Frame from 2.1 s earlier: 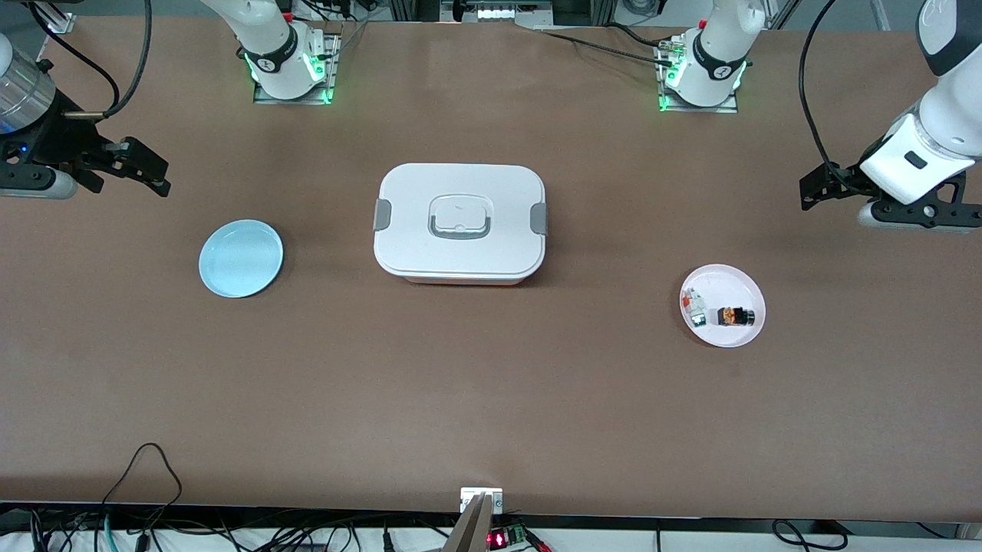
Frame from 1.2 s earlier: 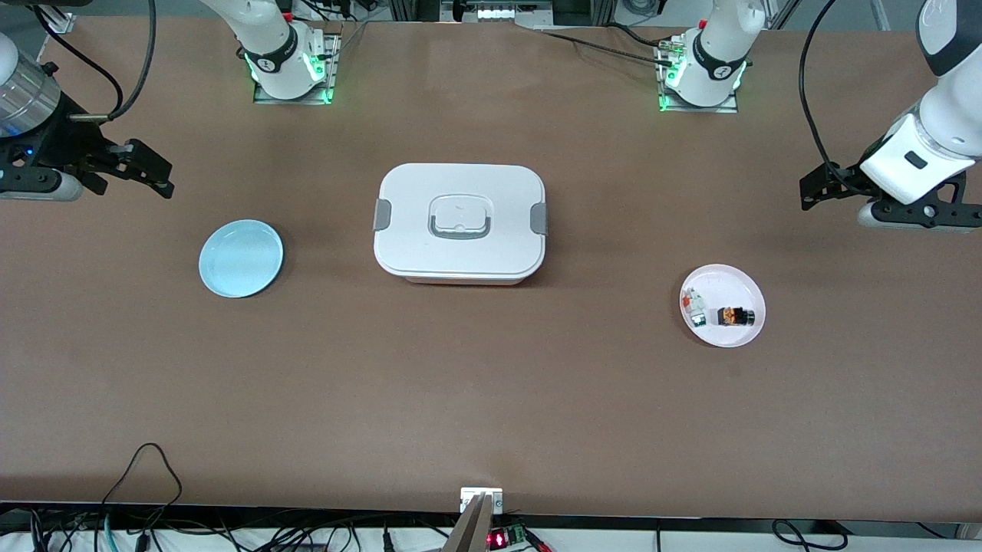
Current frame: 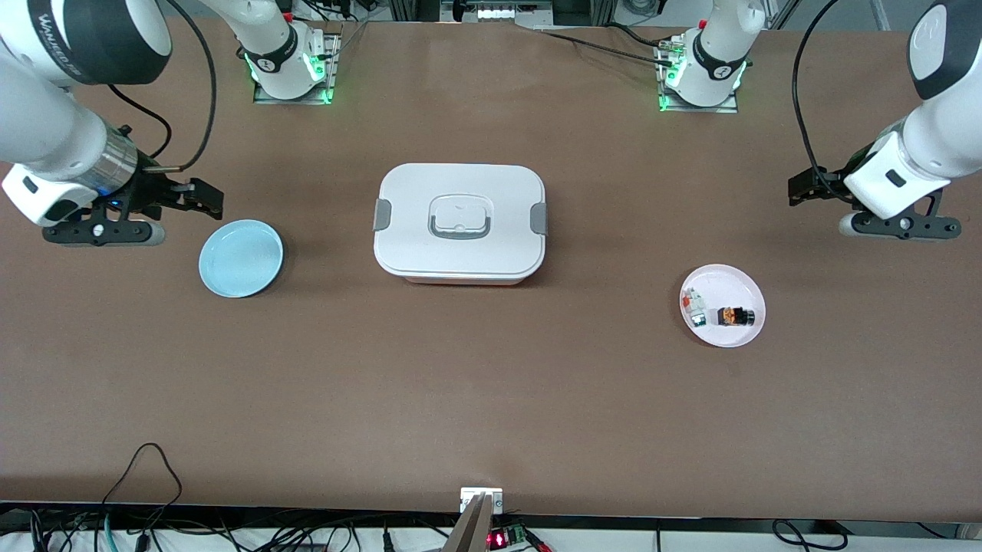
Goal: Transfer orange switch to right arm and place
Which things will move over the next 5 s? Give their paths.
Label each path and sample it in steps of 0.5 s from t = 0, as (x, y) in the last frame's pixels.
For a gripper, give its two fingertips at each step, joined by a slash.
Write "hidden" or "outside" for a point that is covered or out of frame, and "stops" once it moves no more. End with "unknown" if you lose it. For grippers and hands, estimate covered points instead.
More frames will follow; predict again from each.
orange and black switch: (736, 316) (736, 316) (736, 316) (736, 316) (736, 316) (740, 312) (747, 303) (729, 277) (667, 261) (571, 258) (497, 244)
robot's left gripper: (792, 201)/(850, 205) (785, 229)/(838, 231) (750, 299)/(794, 305) (726, 309)/(768, 316) (719, 311)/(759, 318) (713, 314)/(746, 320) (726, 314)/(757, 320) (717, 264)/(746, 276) (661, 243)/(671, 272) (564, 239)/(561, 279) (474, 218)/(473, 265)
robot's right gripper: (162, 215)/(218, 214) (175, 219)/(230, 217) (168, 220)/(224, 220) (142, 221)/(197, 224) (140, 221)/(195, 225) (140, 222)/(194, 225) (139, 223)/(194, 226) (139, 223)/(193, 226) (140, 223)/(194, 226) (221, 205)/(259, 203) (275, 171)/(291, 161)

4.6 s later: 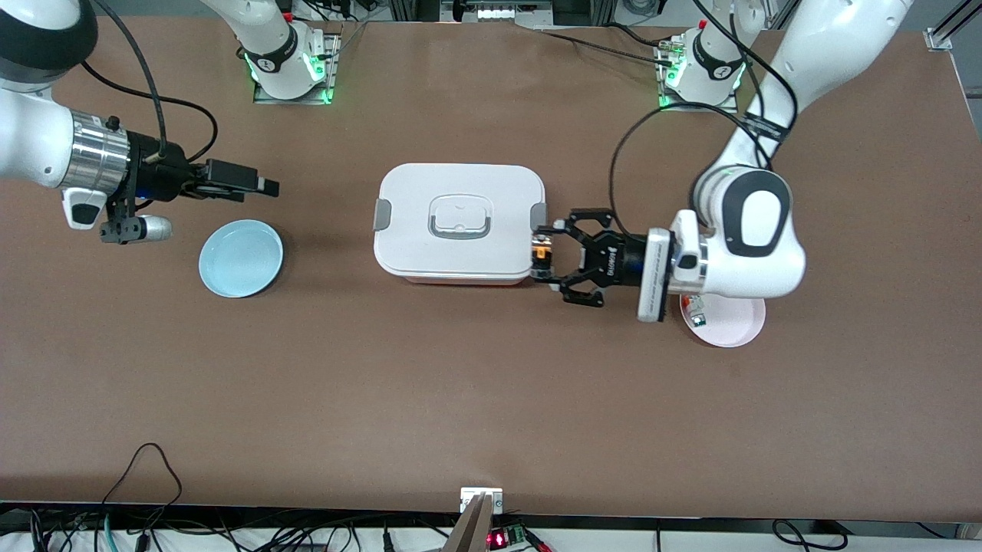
orange and black switch: (542, 258) (479, 239) (425, 223) (427, 224) (427, 224) (428, 224) (428, 224) (428, 224) (425, 224) (404, 228) (381, 230)
robot's left gripper: (536, 232)/(533, 275) (451, 214)/(452, 260) (417, 199)/(419, 245) (418, 201)/(420, 247) (418, 201)/(420, 247) (418, 201)/(420, 247) (418, 202)/(421, 248) (420, 199)/(423, 251) (428, 200)/(432, 262) (480, 213)/(477, 273) (547, 194)/(541, 251)
robot's right gripper: (243, 196)/(275, 191) (285, 166)/(294, 156) (318, 173)/(313, 176) (379, 198)/(372, 210) (422, 203)/(414, 218) (438, 216)/(434, 231) (446, 221)/(444, 229) (446, 222)/(445, 228) (446, 222)/(445, 228) (445, 224)/(444, 230) (411, 234)/(413, 234)

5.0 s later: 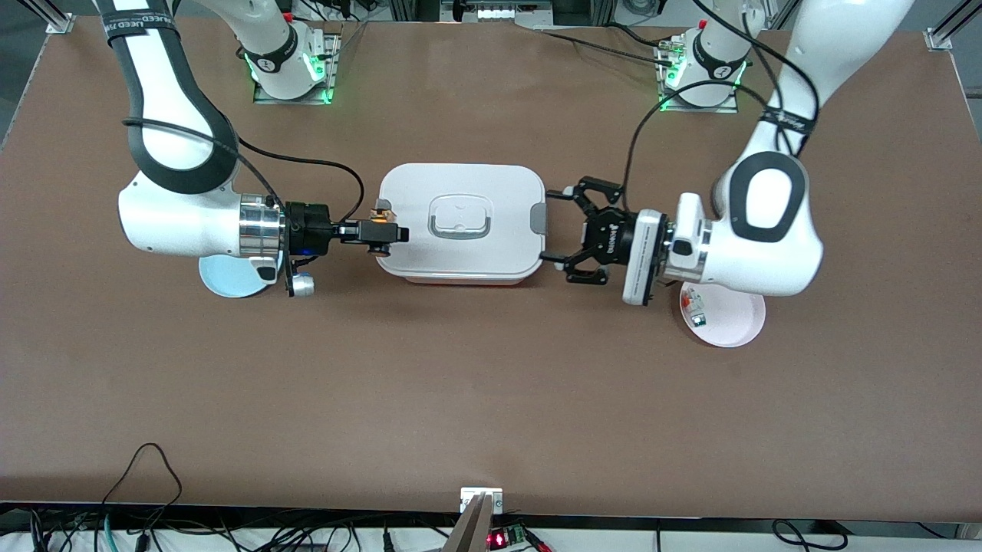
orange and black switch: (381, 230) (333, 224) (267, 225) (245, 234) (226, 243) (232, 255) (245, 262) stops
robot's left gripper: (547, 194)/(541, 251) (636, 183)/(643, 232) (691, 217)/(731, 250) (728, 208)/(779, 237) (750, 185)/(808, 207) (794, 212)/(855, 227) (813, 210)/(877, 218) stops
robot's right gripper: (411, 234)/(413, 234) (359, 218)/(361, 216) (286, 219)/(288, 217) (239, 225)/(241, 222) (235, 246)/(237, 243) (238, 263)/(240, 260) (242, 277)/(249, 259) (237, 289)/(250, 252) (224, 283)/(246, 246) (211, 264)/(250, 240) (163, 238)/(214, 229)

